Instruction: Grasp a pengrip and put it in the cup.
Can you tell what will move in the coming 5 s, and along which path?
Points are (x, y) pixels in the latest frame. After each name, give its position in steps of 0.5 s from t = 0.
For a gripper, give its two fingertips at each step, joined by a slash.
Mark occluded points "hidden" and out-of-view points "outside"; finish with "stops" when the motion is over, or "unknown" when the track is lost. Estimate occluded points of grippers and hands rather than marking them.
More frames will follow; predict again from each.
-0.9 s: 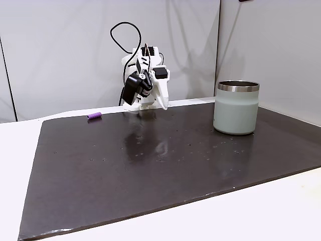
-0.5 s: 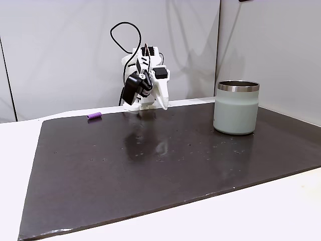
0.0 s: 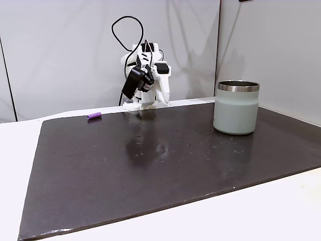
purple pen grip: (94, 115) (94, 115) (94, 115) (94, 115) (94, 115) (92, 115) (95, 108) (123, 94) (170, 78) (208, 74) (225, 69)
white robot gripper: (166, 104)/(168, 104) (140, 83)/(142, 84) (108, 84)/(111, 85) (97, 93)/(106, 94) (90, 108)/(101, 111) (88, 114)/(93, 116) (92, 107)/(95, 109) (121, 94)/(123, 96) (167, 78)/(170, 80) (205, 77)/(209, 75) (222, 71)/(227, 69)

